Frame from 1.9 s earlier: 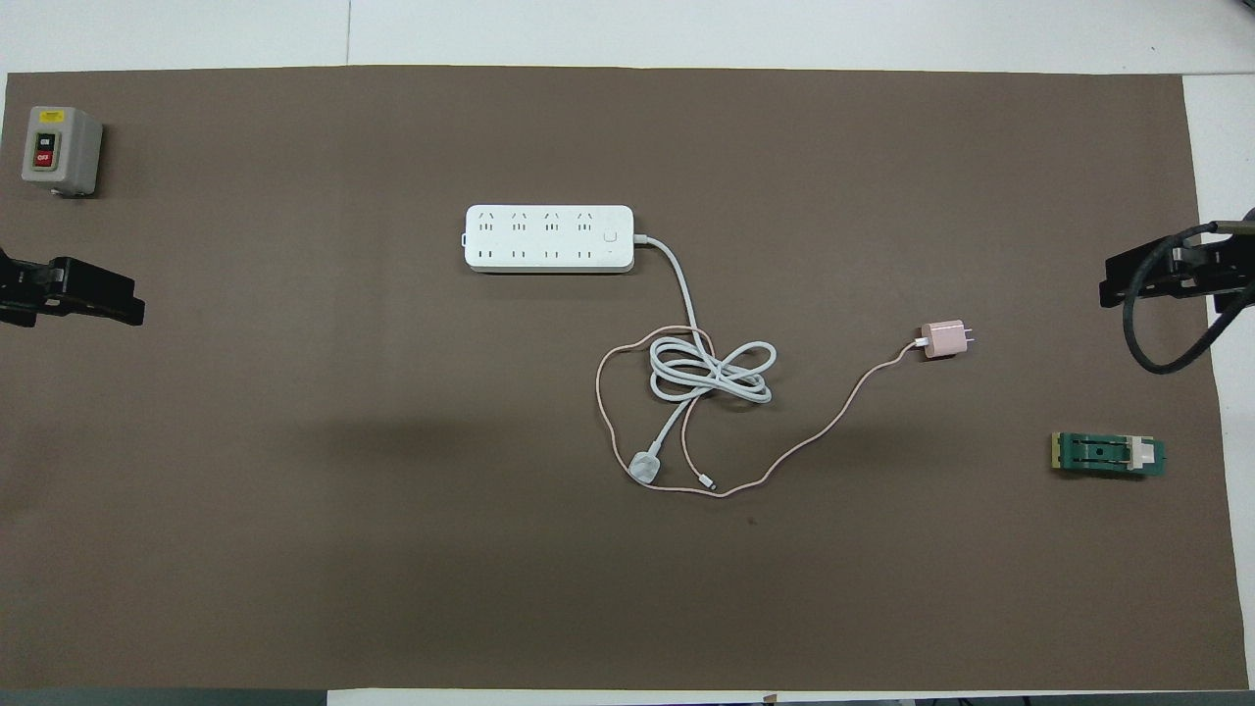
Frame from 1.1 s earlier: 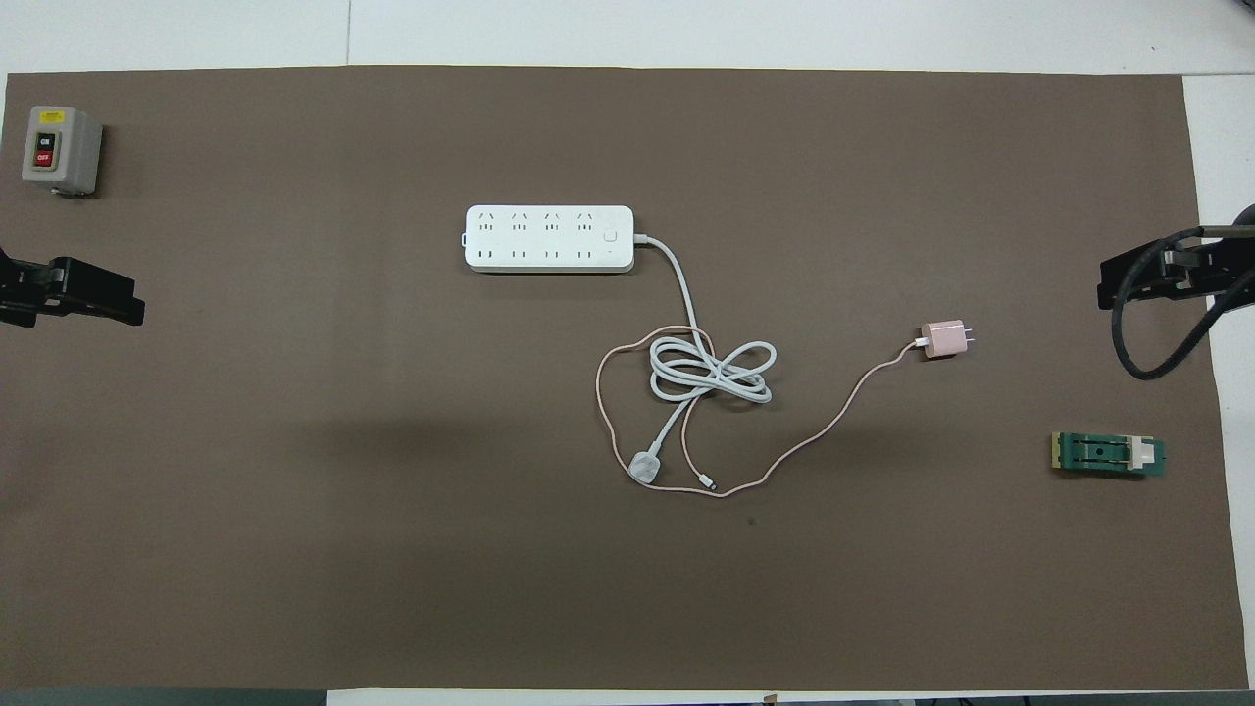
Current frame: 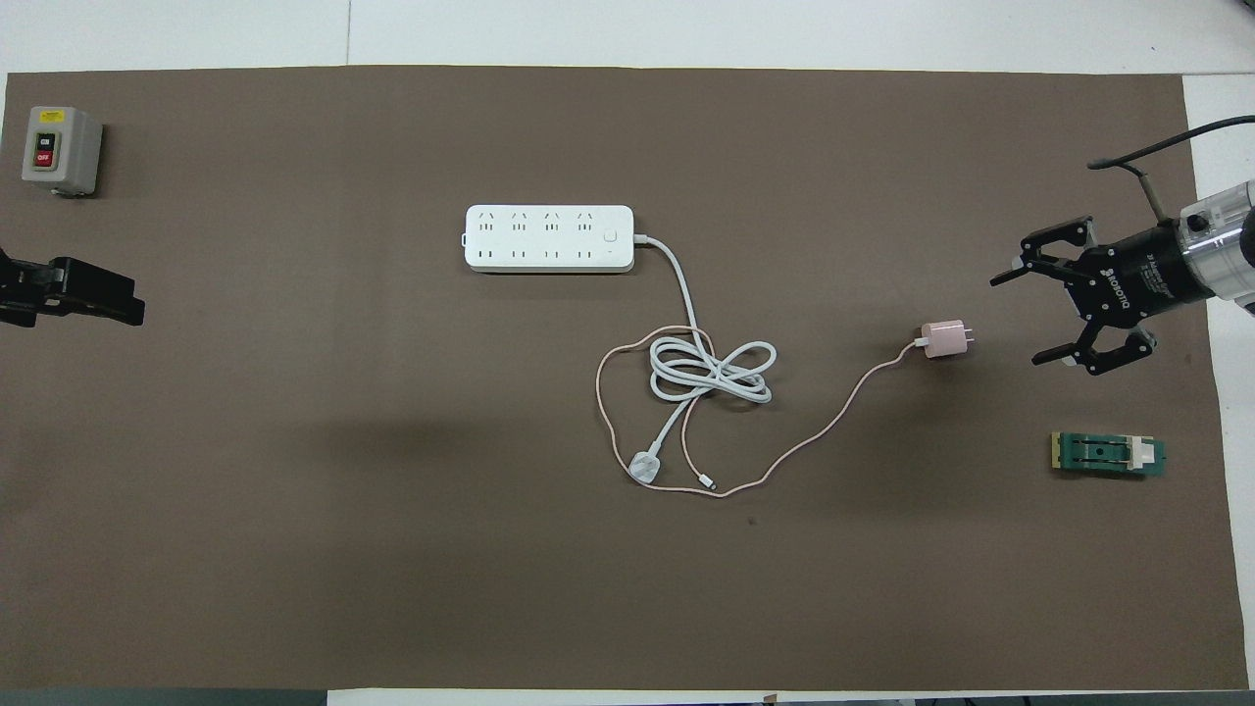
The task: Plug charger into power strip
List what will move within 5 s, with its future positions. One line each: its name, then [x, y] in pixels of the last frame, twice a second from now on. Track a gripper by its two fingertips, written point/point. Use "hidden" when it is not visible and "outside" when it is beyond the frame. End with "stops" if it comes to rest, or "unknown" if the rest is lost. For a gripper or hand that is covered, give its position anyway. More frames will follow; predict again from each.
pink charger: [945, 339] [945, 339] [945, 339] [945, 339] [945, 339] [947, 341] [918, 305] [810, 264] [682, 258] [579, 269] [537, 275]
robot's left gripper: [131, 313]/[29, 316] [131, 313]/[29, 316] [124, 314]/[21, 317] [141, 301]/[48, 308] [247, 291]/[192, 304] [346, 274]/[339, 297] [416, 270]/[436, 297] [465, 270]/[487, 298] [482, 274]/[502, 301] stops
robot's right gripper: [1035, 356]/[995, 284] [980, 343]/[957, 274] [954, 356]/[932, 290] [957, 369]/[935, 305] [953, 371]/[934, 315] [946, 358]/[936, 325] [919, 324]/[908, 289] [814, 284]/[806, 244] [677, 282]/[671, 240] [571, 299]/[567, 255] [536, 301]/[534, 258]

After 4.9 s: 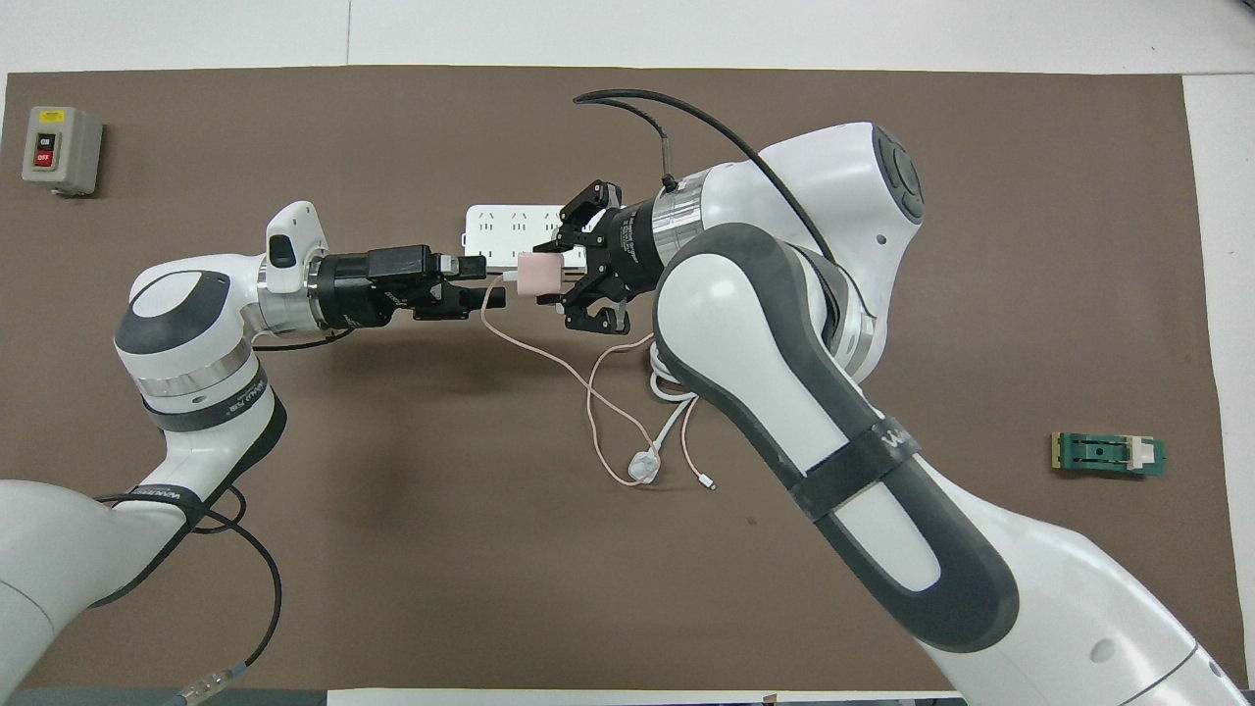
pink charger: [541, 273] [526, 280] [526, 280] [524, 280] [524, 280] [518, 277] [494, 259] [419, 227] [327, 220] [293, 195] [305, 194]
robot's left gripper: [483, 265]/[500, 293] [483, 265]/[501, 294] [494, 269]/[510, 296] [511, 268]/[526, 295] [525, 274]/[532, 288] [523, 276]/[528, 285] [495, 252]/[500, 261] [430, 224]/[426, 234] [312, 208]/[291, 218] [300, 182]/[276, 197] [322, 173]/[306, 199]
robot's right gripper: [544, 299]/[541, 255] [530, 305]/[528, 262] [529, 304]/[527, 261] [528, 305]/[526, 262] [528, 305]/[526, 262] [522, 309]/[521, 250] [542, 298]/[542, 212] [667, 240]/[670, 146] [787, 231]/[763, 136] [921, 246]/[850, 191] [1093, 234]/[998, 230]

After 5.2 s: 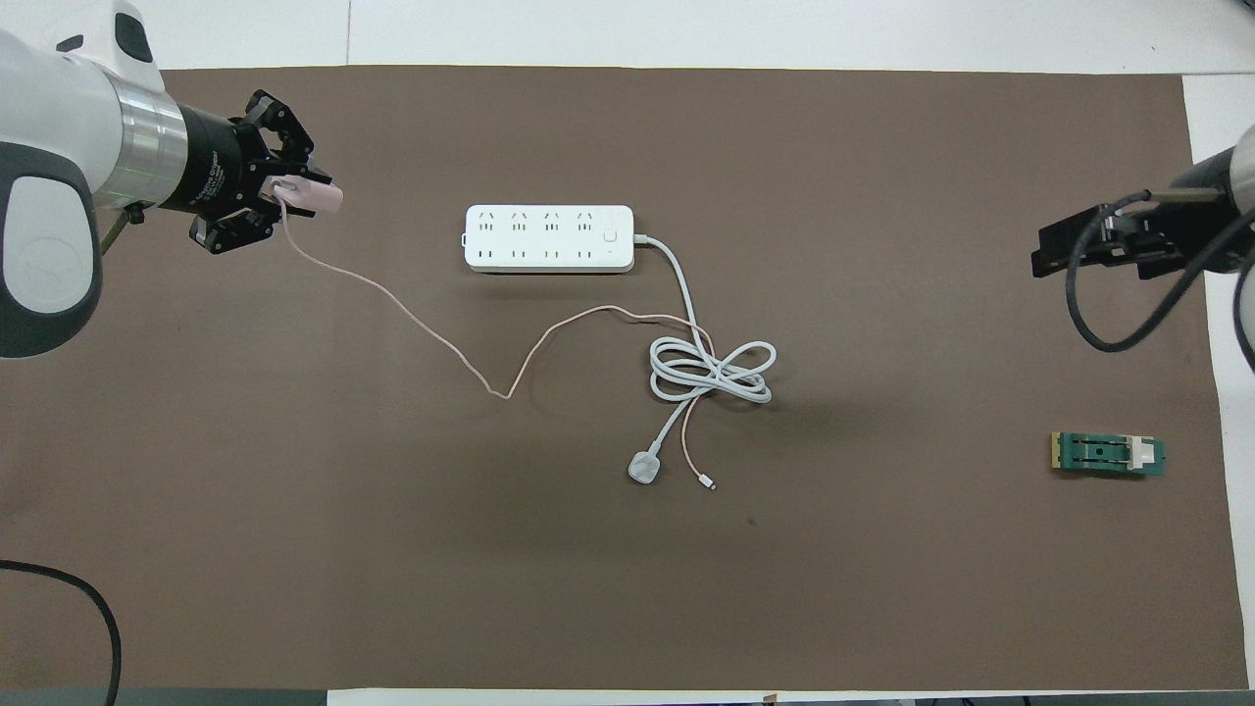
pink charger: [312, 196] [328, 198] [402, 183] [432, 194] [471, 237] [474, 251] stops
robot's left gripper: [320, 177]/[306, 205] [331, 183]/[325, 212] [396, 170]/[395, 196] [421, 179]/[420, 204] [472, 235]/[471, 259] [469, 238]/[469, 262] [474, 241]/[474, 264] stops
robot's right gripper: [1142, 266]/[1041, 264] [1205, 329]/[1095, 328] stops

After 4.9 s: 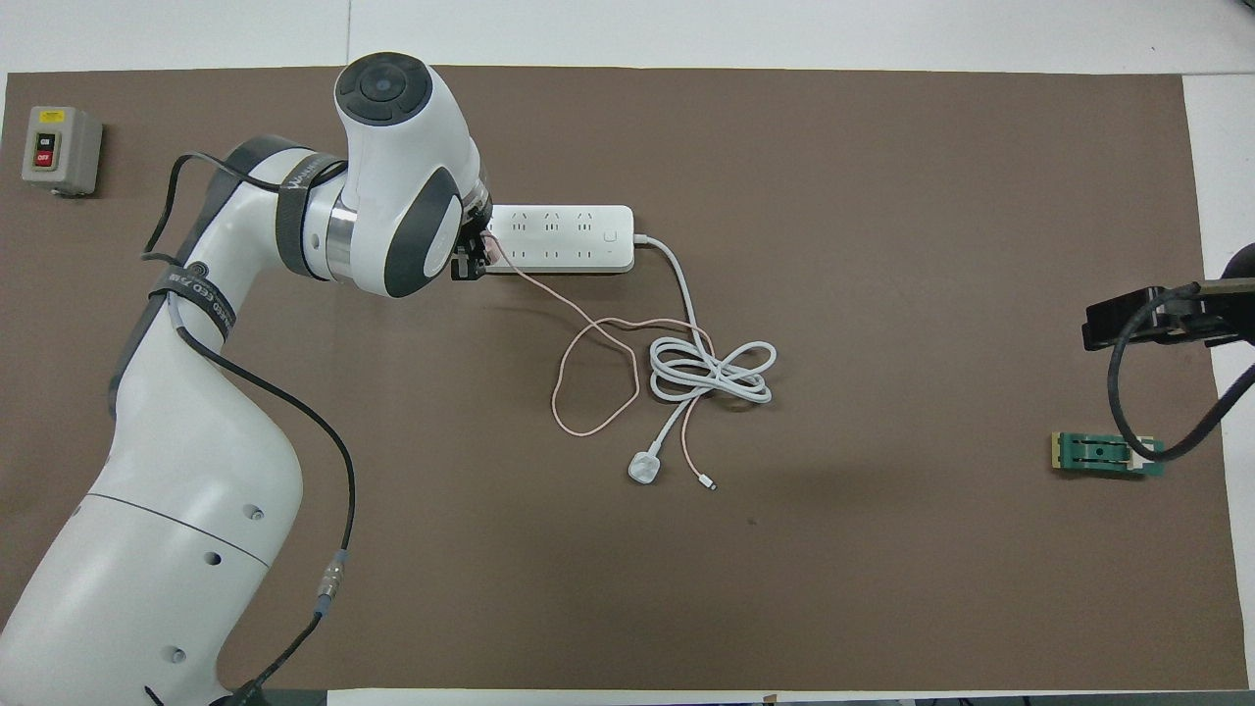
robot's left gripper: [480, 237]/[480, 259] [482, 237]/[482, 260] [484, 239]/[483, 262] [483, 223]/[482, 269] [426, 167]/[419, 245] [323, 179]/[268, 252] [180, 203]/[88, 253] [113, 290]/[3, 321] [112, 317]/[3, 344] [123, 326]/[14, 335] [129, 337]/[21, 337]

